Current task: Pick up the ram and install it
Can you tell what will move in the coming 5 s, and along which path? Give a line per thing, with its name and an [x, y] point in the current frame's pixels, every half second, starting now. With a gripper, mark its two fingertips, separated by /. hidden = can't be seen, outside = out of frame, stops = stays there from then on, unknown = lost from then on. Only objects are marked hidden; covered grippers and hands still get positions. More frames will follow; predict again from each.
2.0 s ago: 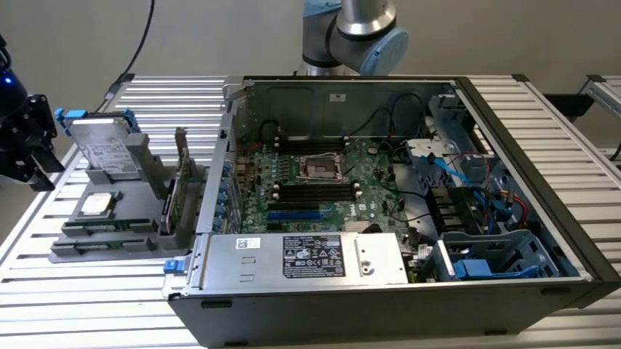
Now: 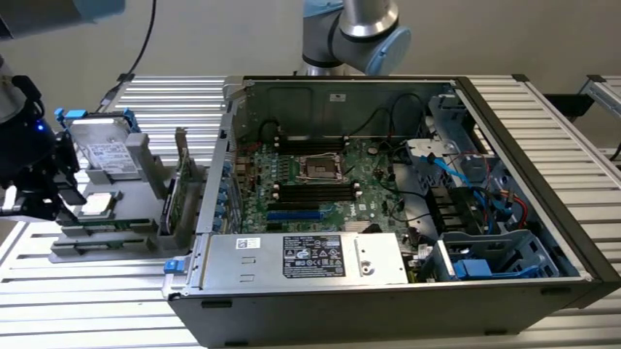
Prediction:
gripper: [77, 204]/[69, 222] [85, 208]/[78, 225] [89, 212]/[82, 229] [92, 215]/[86, 232] [95, 219]/[88, 236] [97, 222]/[91, 239] [100, 226]/[94, 242] [101, 229]/[96, 246] [103, 233]/[98, 250] [105, 237]/[100, 254] [108, 238]/[104, 255]

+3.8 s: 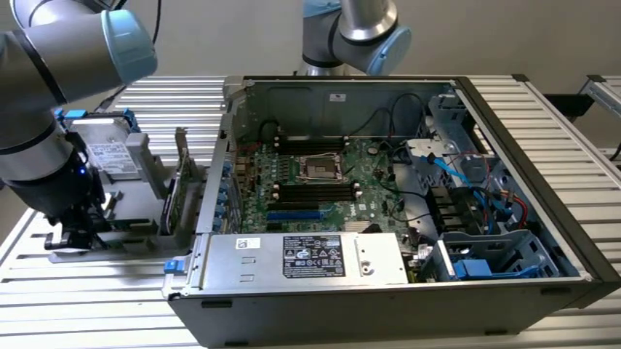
gripper: [102, 232]/[97, 248] [104, 236]/[100, 253] [107, 238]/[103, 255] [109, 238]/[104, 255] [109, 238]/[104, 255] [109, 238]/[105, 255] [109, 238]/[105, 255] [109, 241]/[106, 252] stops

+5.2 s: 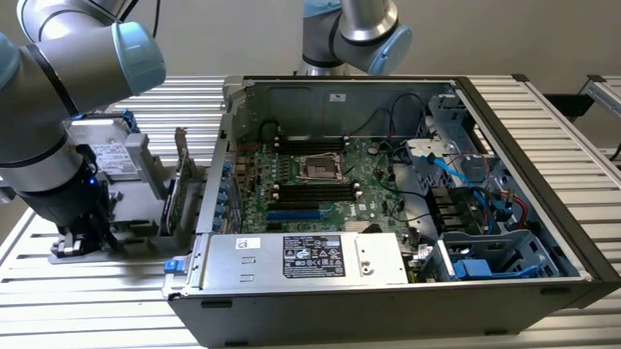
green RAM stick: [103, 246] [103, 246] [102, 245] [101, 243] [100, 240] [98, 238] [96, 234] [92, 230] [89, 225] [86, 218] [89, 211]
gripper: [107, 246]/[107, 248] [108, 246]/[107, 248] [108, 245]/[107, 247] [107, 244]/[107, 246] [106, 241]/[105, 244] [104, 239]/[104, 241] [102, 235]/[101, 237] [98, 229]/[98, 232] [97, 224]/[96, 226] [95, 217]/[94, 219] [97, 209]/[96, 211]

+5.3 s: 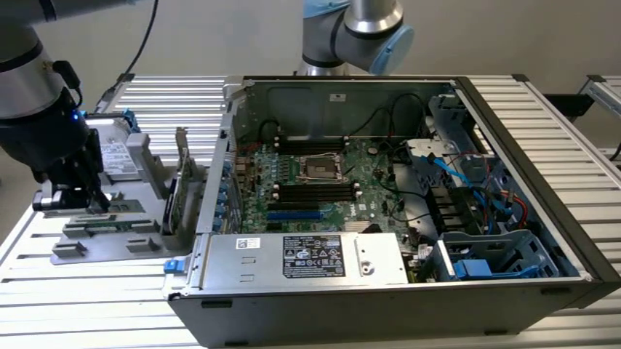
green RAM stick: [91, 207] [103, 199] [114, 191] [120, 183] [128, 173] [140, 162] [157, 155] [177, 151] [197, 146] [216, 141] [236, 139]
gripper: [102, 205]/[102, 207] [116, 197]/[115, 199] [126, 189]/[125, 191] [133, 181]/[132, 184] [137, 172]/[137, 175] [147, 162]/[147, 165] [170, 149]/[169, 151] [187, 141]/[187, 144] [207, 138]/[207, 140] [226, 137]/[226, 140] [245, 137]/[245, 139]

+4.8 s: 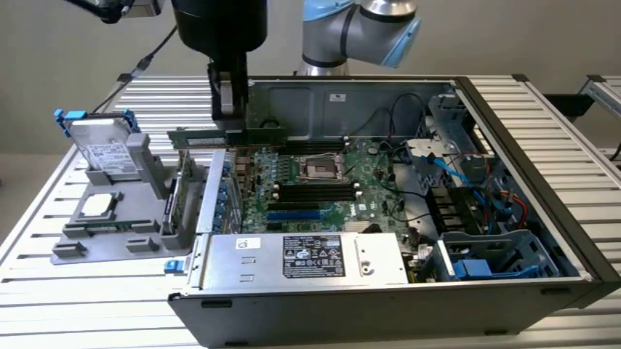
green RAM stick: [228, 139] [247, 139] [267, 140] [285, 141] [300, 141] [315, 142] stops
gripper: [238, 137]/[238, 139] [257, 137]/[257, 139] [276, 138]/[276, 140] [295, 140]/[295, 142] [312, 141]/[313, 143] [325, 140]/[325, 142] [326, 137]/[326, 138] [324, 136]/[324, 138] [324, 138]/[325, 140] [327, 141]/[327, 143] [327, 143]/[328, 144]

